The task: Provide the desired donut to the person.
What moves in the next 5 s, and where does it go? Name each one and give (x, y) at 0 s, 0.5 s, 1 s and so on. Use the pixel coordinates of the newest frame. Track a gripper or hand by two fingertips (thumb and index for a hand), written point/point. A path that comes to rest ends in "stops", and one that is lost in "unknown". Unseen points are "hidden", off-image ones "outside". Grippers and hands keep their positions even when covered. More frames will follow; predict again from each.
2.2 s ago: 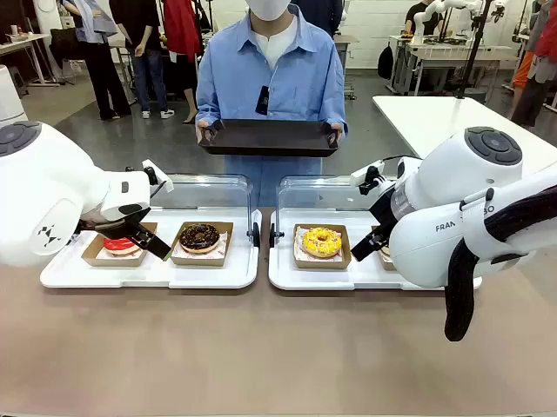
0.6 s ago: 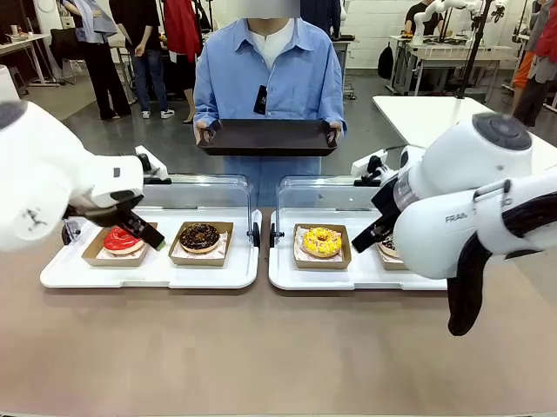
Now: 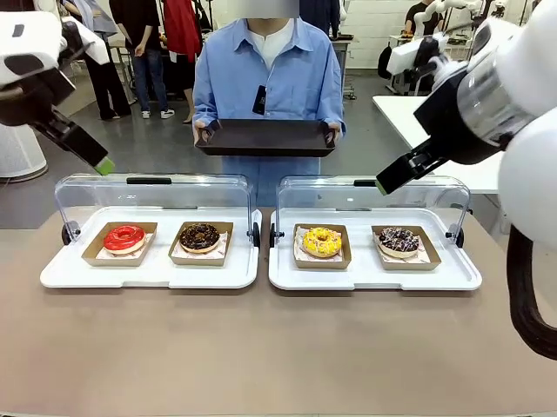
hand on the right: (330, 126)/(328, 141) (329, 126)/(328, 141) (329, 127)/(327, 141) (329, 127)/(327, 142) (328, 127)/(327, 141) (327, 126)/(326, 140) (327, 126)/(326, 140) (330, 125)/(330, 140) (347, 119)/(352, 142) (403, 114)/(410, 128) (410, 137)/(420, 163)
robot's left gripper: (108, 170)/(72, 145) (108, 172)/(73, 147) (108, 177)/(84, 152) (52, 173)/(69, 150) outside/(17, 148) outside outside outside stops
robot's right gripper: (426, 165)/(381, 189) (426, 167)/(382, 190) (420, 167)/(382, 184) (451, 172)/(453, 176) (521, 184)/(538, 197) outside outside outside stops

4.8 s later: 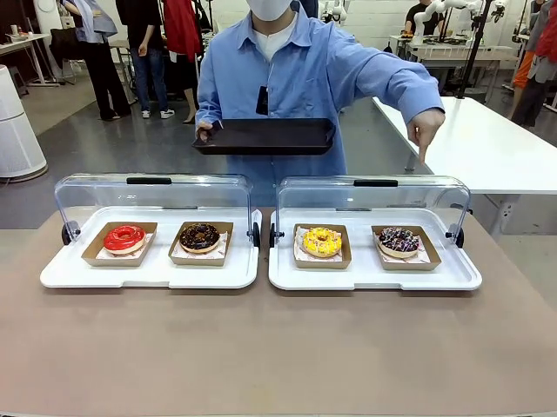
hand on the left: (211, 127)/(205, 140) (207, 127)/(200, 140) (201, 129)/(195, 142) (198, 129)/(192, 143) (201, 129)/(195, 142) (207, 128)/(201, 142) stops
hand on the right: (413, 137)/(422, 162) (407, 137)/(417, 166) (401, 136)/(413, 166) (398, 134)/(410, 164) (401, 133)/(412, 161) (403, 132)/(413, 160) (402, 132)/(412, 161) (404, 134)/(413, 162) stops
robot's right gripper: outside outside outside outside outside outside (548, 209)/(550, 231) (530, 209)/(538, 240) (459, 240)/(475, 274) (438, 245)/(452, 276) (439, 245)/(453, 276)

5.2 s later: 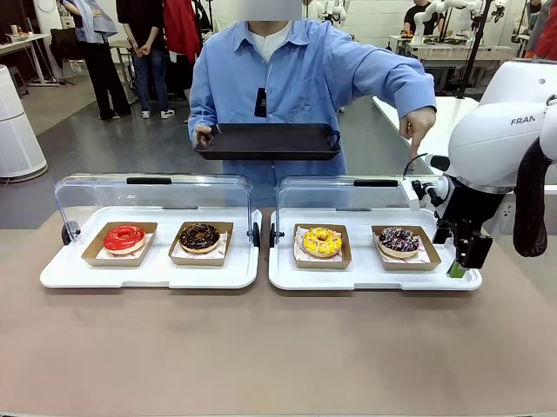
hand on the right: (404, 136)/(413, 165) (404, 136)/(412, 167) (403, 136)/(411, 168) (403, 136)/(410, 168) (402, 136)/(410, 168) (402, 136)/(409, 167) (401, 136)/(408, 165) (401, 136)/(408, 165) (401, 135)/(408, 164) (401, 135)/(407, 164) (394, 135)/(403, 153)
robot's right gripper: (439, 245)/(453, 276) (434, 256)/(449, 286) (428, 253)/(441, 281) (425, 253)/(437, 282) (430, 246)/(439, 274) (429, 246)/(437, 273) (426, 248)/(434, 274) (424, 250)/(432, 276) (424, 263)/(428, 277) (424, 265)/(427, 276) (425, 270)/(425, 271)

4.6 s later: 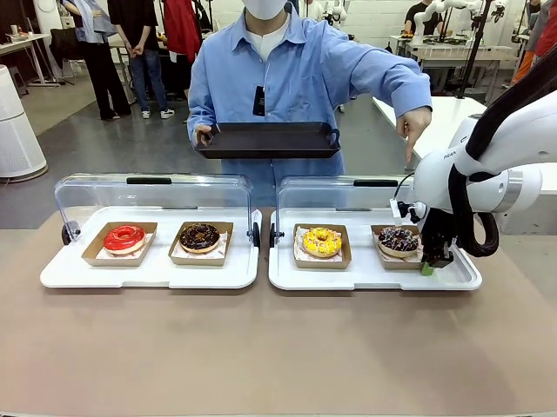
chocolate sprinkle donut in paper box: (403, 247) (404, 246) (412, 252) (423, 239) (428, 194) (427, 170) (428, 170) (429, 171) (429, 171) (395, 116) (347, 108)
black serving tray: (267, 140) (267, 141) (268, 142) (270, 142) (271, 140) (271, 140) (266, 140) (263, 152) (264, 164) stops
hand on the left: (210, 129)/(205, 142) (210, 129)/(205, 142) (211, 129)/(205, 143) (213, 128)/(206, 142) (213, 126)/(207, 140) (210, 125)/(207, 140) (196, 123)/(196, 141) (184, 131)/(181, 153) (179, 144)/(178, 167) stops
hand on the right: (401, 135)/(407, 164) (393, 135)/(402, 150) (358, 135)/(358, 151) (339, 132)/(335, 150) (334, 131)/(335, 147) (332, 132)/(337, 147) (333, 129)/(339, 145) (340, 135)/(347, 155) (342, 145)/(350, 169) (343, 146)/(351, 170) (347, 144)/(352, 168)
robot's right gripper: (424, 267)/(426, 275) (425, 270)/(425, 271) (431, 270)/(432, 271) (457, 271)/(457, 272) (476, 208)/(476, 209) (461, 190)/(462, 191) (467, 190)/(468, 191) (467, 192)/(468, 192) (467, 192)/(468, 192) (450, 145)/(451, 146) (372, 119)/(372, 120)

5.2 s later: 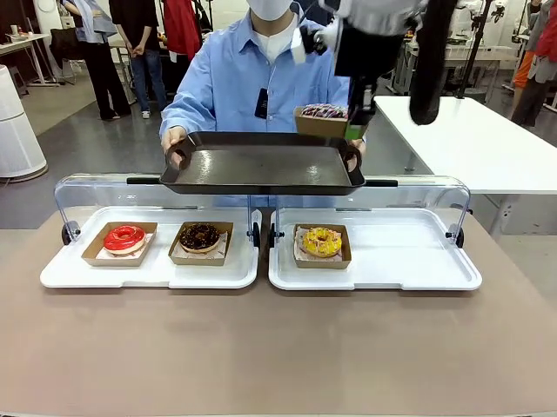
chocolate sprinkle donut in paper box: (326, 122) (313, 132) (312, 130) (309, 136) (309, 144) (310, 153) (310, 158) (310, 161) (308, 161) (312, 159) (314, 155)
hand on the right: (350, 143)/(352, 168) (350, 142)/(352, 167) (350, 142)/(352, 166) (349, 141)/(350, 165) (349, 141)/(350, 165) (350, 141)/(349, 165) (350, 141)/(349, 165) (350, 142)/(348, 165) (347, 141)/(346, 163) (347, 140)/(347, 162) (344, 137)/(345, 158)
robot's right gripper: (352, 136)/(352, 136) (333, 146)/(333, 147) (335, 146)/(335, 147) (331, 154)/(331, 155) (333, 164)/(333, 165) (333, 168)/(333, 168) (332, 168)/(334, 175) (332, 159)/(336, 179) (333, 154)/(338, 178) (371, 140)/(379, 167) (440, 167)/(447, 197)

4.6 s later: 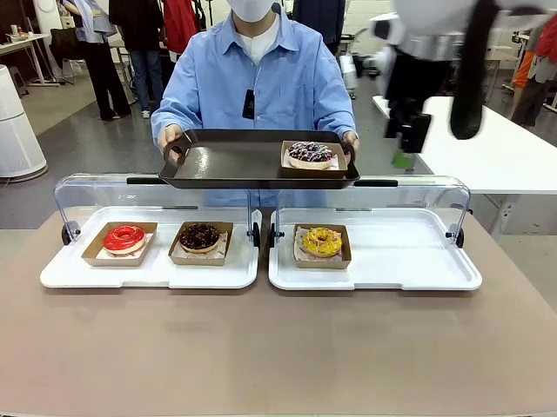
chocolate sprinkle donut in paper box: (313, 159) (314, 154) (314, 149) (314, 144) stops
black serving tray: (259, 159) (265, 154) (270, 150) (275, 145) stops
hand on the left: (171, 138)/(174, 161) (183, 135)/(186, 156) (196, 132)/(198, 151) (208, 129)/(211, 146) (209, 129)/(211, 146) (209, 129)/(212, 146) (209, 130)/(212, 146) (208, 130)/(211, 146) (209, 129)/(212, 146) (202, 128)/(202, 145) (160, 126)/(151, 141)
hand on the right: (347, 140)/(347, 162) (344, 136)/(345, 157) (340, 133)/(342, 152) (337, 129)/(339, 147) stops
robot's right gripper: (389, 139)/(397, 167) (443, 173)/(450, 204) (444, 176)/(448, 207) (444, 177)/(449, 207) (444, 177)/(449, 207) (447, 175)/(453, 203) (493, 160)/(509, 180) (510, 181)/(536, 204) (509, 189)/(533, 214) (510, 190)/(536, 215) (510, 151)/(539, 183)

